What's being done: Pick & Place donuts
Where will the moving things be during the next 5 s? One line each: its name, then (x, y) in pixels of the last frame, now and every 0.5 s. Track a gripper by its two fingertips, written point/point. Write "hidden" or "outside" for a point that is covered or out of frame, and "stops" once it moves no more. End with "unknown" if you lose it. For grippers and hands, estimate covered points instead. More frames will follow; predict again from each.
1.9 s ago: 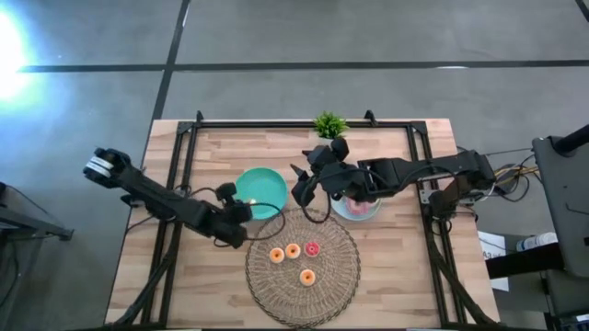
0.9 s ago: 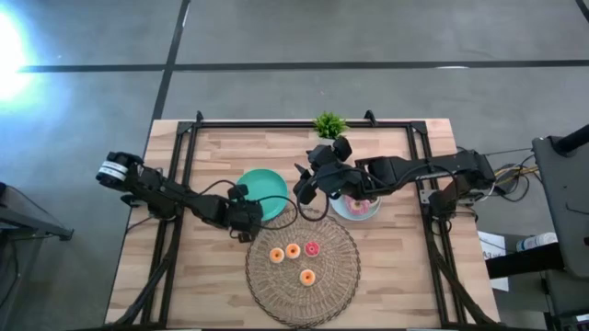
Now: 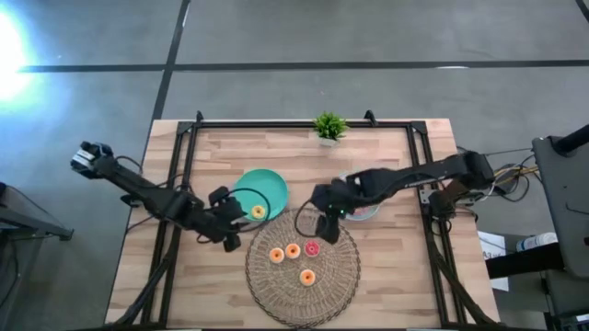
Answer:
red-iced mini donut: (312, 249) (312, 249) hidden hidden (309, 250) (295, 229) hidden hidden hidden (272, 202) (272, 202)
robot's left gripper: (247, 215)/(249, 222) (245, 219)/(247, 226) (244, 219)/(247, 226) (244, 217)/(246, 224) (244, 217)/(246, 224) (243, 218)/(245, 224) (234, 218)/(236, 225) stops
robot's right gripper: (317, 223)/(321, 212) (314, 242)/(318, 233) (309, 248)/(312, 240) (310, 248)/(312, 238) (310, 251)/(312, 242) (300, 232)/(301, 232) (271, 204)/(271, 204) (273, 202)/(274, 200) (271, 208)/(273, 197) (289, 224)/(289, 213) (309, 256)/(309, 244)

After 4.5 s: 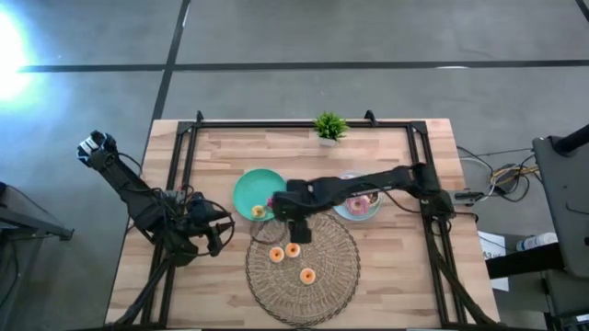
white-iced mini donut: (307, 277) (307, 277) (307, 277) (307, 277) (307, 277) (307, 277) (307, 277) (307, 277) (307, 276) (304, 263) (299, 202)
robot's left gripper: (231, 215)/(234, 222) (230, 215)/(234, 221) (231, 216)/(234, 222) (231, 216)/(233, 223) (231, 216)/(234, 222) (230, 216)/(233, 222) (230, 215)/(233, 222) (230, 215)/(233, 222) (230, 215)/(233, 222) (230, 215)/(233, 221) (238, 205)/(241, 212)
robot's right gripper: (289, 224)/(289, 213) (309, 256)/(309, 244) (318, 275)/(317, 264) (320, 281)/(318, 269) (319, 291)/(314, 281) (310, 295)/(305, 285) (311, 288)/(307, 280) (312, 287)/(308, 278) (311, 282)/(309, 277) (305, 271)/(305, 271) (300, 206)/(300, 206)

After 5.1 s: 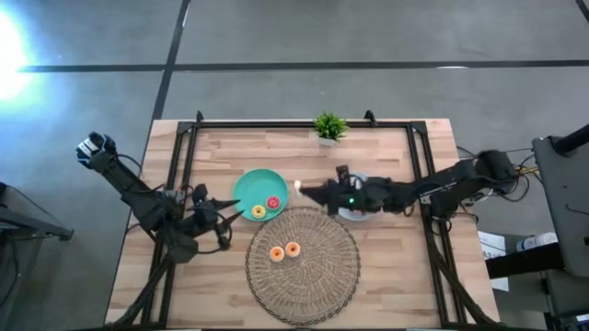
white-iced mini donut: (298, 188) (284, 173) (279, 168) (275, 165) (274, 163) (274, 163) (267, 167) (253, 188) hidden hidden hidden
robot's left gripper: (240, 202)/(244, 209) (251, 176)/(257, 184) (262, 165)/(269, 173) (269, 163)/(275, 172) (268, 162)/(272, 167) (270, 164)/(270, 164) (265, 165)/(265, 165) (249, 190)/(249, 190) (243, 195)/(243, 195) (246, 202)/(246, 202) (243, 204)/(244, 210)
robot's right gripper: (299, 192)/(299, 192) (287, 173)/(287, 173) (275, 165)/(275, 165) (275, 162)/(275, 162) (276, 161)/(276, 161) (277, 163)/(277, 164) (286, 164)/(284, 167) (319, 157)/(318, 160) stops

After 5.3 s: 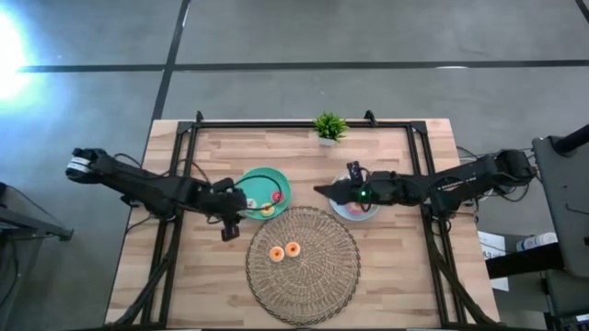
pink-iced mini donut: (293, 249) (293, 249) (293, 249) (293, 249) (293, 249) hidden hidden hidden hidden hidden (269, 195)
robot's left gripper: (244, 210)/(245, 216) (242, 209)/(243, 215) (248, 218)/(249, 224) (245, 223)/(245, 229) (246, 216)/(247, 222) (245, 216)/(246, 222) (245, 215)/(246, 221) (245, 214)/(246, 220) (245, 213)/(246, 220) (245, 207)/(247, 213) (247, 204)/(249, 210)
robot's right gripper: (314, 188)/(316, 188) (313, 214)/(314, 212) (301, 253)/(303, 248) (312, 236)/(314, 230) (315, 252)/(314, 246) (299, 268)/(294, 257) (296, 263)/(292, 253) (296, 258)/(294, 252) (295, 253)/(295, 252) (283, 235)/(283, 234) (266, 211)/(266, 211)

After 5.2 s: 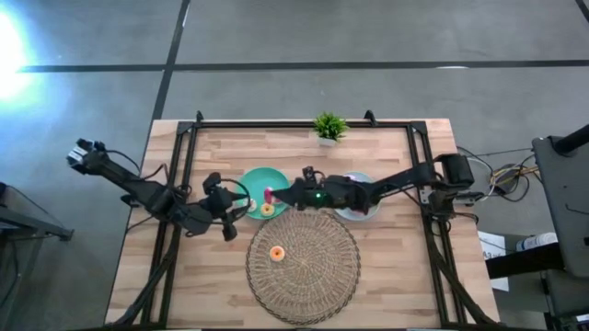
pink-iced mini donut: (269, 195) (269, 180) (268, 174) (268, 172) (268, 172) (266, 173) (260, 172) (255, 174) (250, 178) hidden hidden
robot's left gripper: (248, 197)/(250, 204) (262, 189)/(265, 196) (262, 177)/(266, 183) (262, 173)/(269, 181) (264, 172)/(271, 180) (268, 176)/(270, 178) (266, 175)/(266, 176) (250, 187)/(250, 188) (248, 179)/(248, 179) (248, 185)/(248, 185) (251, 189)/(252, 192)
robot's right gripper: (270, 193)/(270, 193) (274, 176)/(274, 176) (271, 171)/(271, 171) (272, 170)/(272, 170) (273, 172)/(273, 172) (273, 172)/(273, 172) (272, 172)/(273, 174) (292, 165)/(294, 167) (303, 160)/(306, 161) stops

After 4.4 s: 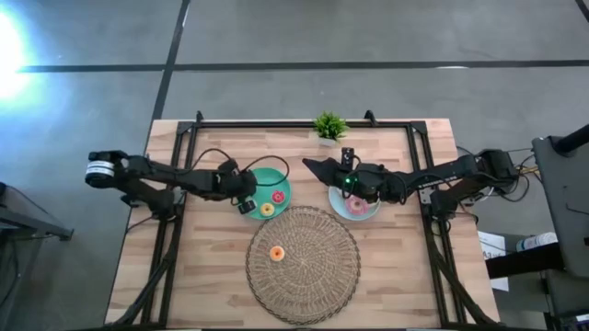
blue-iced mini donut: (277, 254) (277, 254) (277, 254) (277, 254) (277, 254) hidden hidden hidden hidden hidden (262, 197)
robot's left gripper: (248, 183)/(248, 183) (252, 188)/(253, 190) (248, 194)/(249, 199) (249, 218)/(249, 224) (241, 229)/(242, 235) (237, 232)/(238, 238) (236, 233)/(238, 238) (238, 229)/(239, 234) (237, 228)/(239, 233) (238, 224)/(240, 230) (241, 199)/(244, 205)
robot's right gripper: (303, 160)/(305, 162) (303, 161)/(305, 162) (300, 168)/(303, 169) (294, 202)/(295, 199) (287, 251)/(288, 244) (280, 266)/(277, 259) (279, 266)/(276, 258) (283, 263)/(280, 256) (277, 257)/(276, 252) (273, 243)/(273, 243) (259, 188)/(259, 188)

